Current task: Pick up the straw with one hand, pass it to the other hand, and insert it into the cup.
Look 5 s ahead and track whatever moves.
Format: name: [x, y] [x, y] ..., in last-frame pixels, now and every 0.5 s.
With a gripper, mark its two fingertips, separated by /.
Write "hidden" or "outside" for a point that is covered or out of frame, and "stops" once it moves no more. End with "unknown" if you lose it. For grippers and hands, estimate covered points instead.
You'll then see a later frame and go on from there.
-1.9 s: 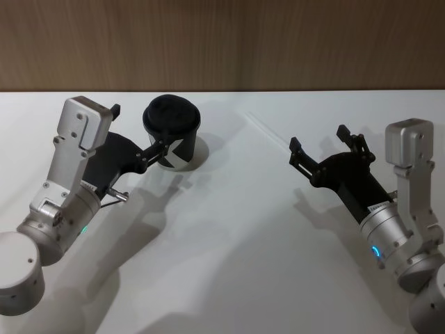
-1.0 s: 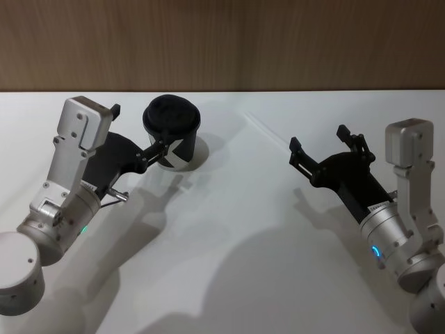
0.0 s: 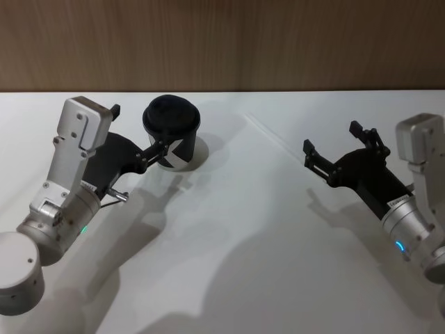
robot's right gripper: [307, 143]/[353, 124] [287, 147]/[327, 126] [291, 140]/[330, 121] [297, 144]/[335, 126] [297, 148]/[334, 130] [299, 150]/[334, 132] [296, 156]/[331, 138] [295, 161]/[328, 143] [292, 165]/[326, 147] [289, 169]/[322, 151] [290, 169]/[316, 154]

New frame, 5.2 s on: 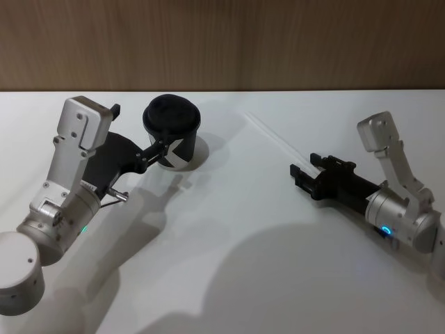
white straw: [283, 143] [284, 145] [284, 139] [281, 113] [274, 65] [257, 24] [235, 11] [217, 15] [213, 15] stops
robot's left gripper: [118, 107]/[164, 131] [118, 107]/[164, 131] [118, 107]/[164, 131] [118, 107]/[164, 131] [118, 107]/[164, 131] [118, 107]/[164, 131] [118, 107]/[164, 131] [116, 98]/[163, 123] [125, 79]/[171, 106] [142, 64]/[184, 91] [159, 45]/[191, 71]
robot's right gripper: [292, 168]/[312, 157] [304, 169]/[309, 166] [308, 170]/[310, 169] [310, 144]/[311, 143] [305, 101]/[307, 100] [284, 52]/[285, 51] [258, 44]/[260, 42] [244, 47]/[246, 46] [240, 48]/[242, 47] stops

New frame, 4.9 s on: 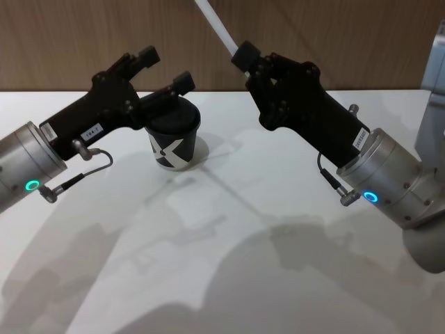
robot's left gripper: [155, 51]/[190, 77] [168, 18]/[188, 43] outside/[179, 12] outside outside outside outside outside outside stops
robot's right gripper: [239, 49]/[240, 47] [239, 49]/[240, 47] [239, 49]/[240, 47] [239, 49]/[240, 47] [239, 49]/[240, 47] [239, 49]/[240, 47] [239, 49]/[240, 47] [239, 49]/[240, 47] [239, 49]/[240, 47] [235, 49]/[241, 44] [223, 54]/[246, 35]

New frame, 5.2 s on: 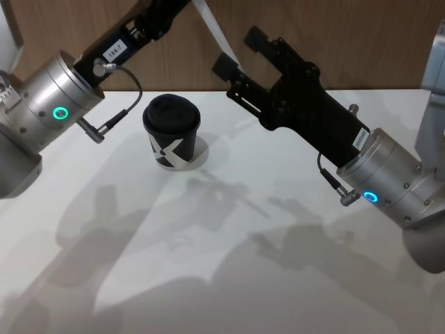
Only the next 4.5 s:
white straw: [207, 14] [197, 26] [191, 37] [189, 47] [182, 51] [182, 57] [183, 63] [184, 78] [186, 99] [188, 112]
robot's left gripper: outside outside [197, 4]/[199, 5] [197, 25]/[199, 27] [191, 32]/[193, 34] [190, 41]/[192, 42] [192, 46]/[194, 47] [192, 51]/[197, 55] [184, 52]/[206, 67] [155, 55]/[195, 79]
robot's right gripper: [219, 57]/[249, 32] [216, 63]/[255, 29] [216, 63]/[255, 29] [216, 63]/[255, 29] [216, 63]/[255, 29] [216, 63]/[255, 29] [216, 63]/[255, 29] [216, 63]/[255, 29] [216, 63]/[255, 29] [214, 76]/[253, 42]

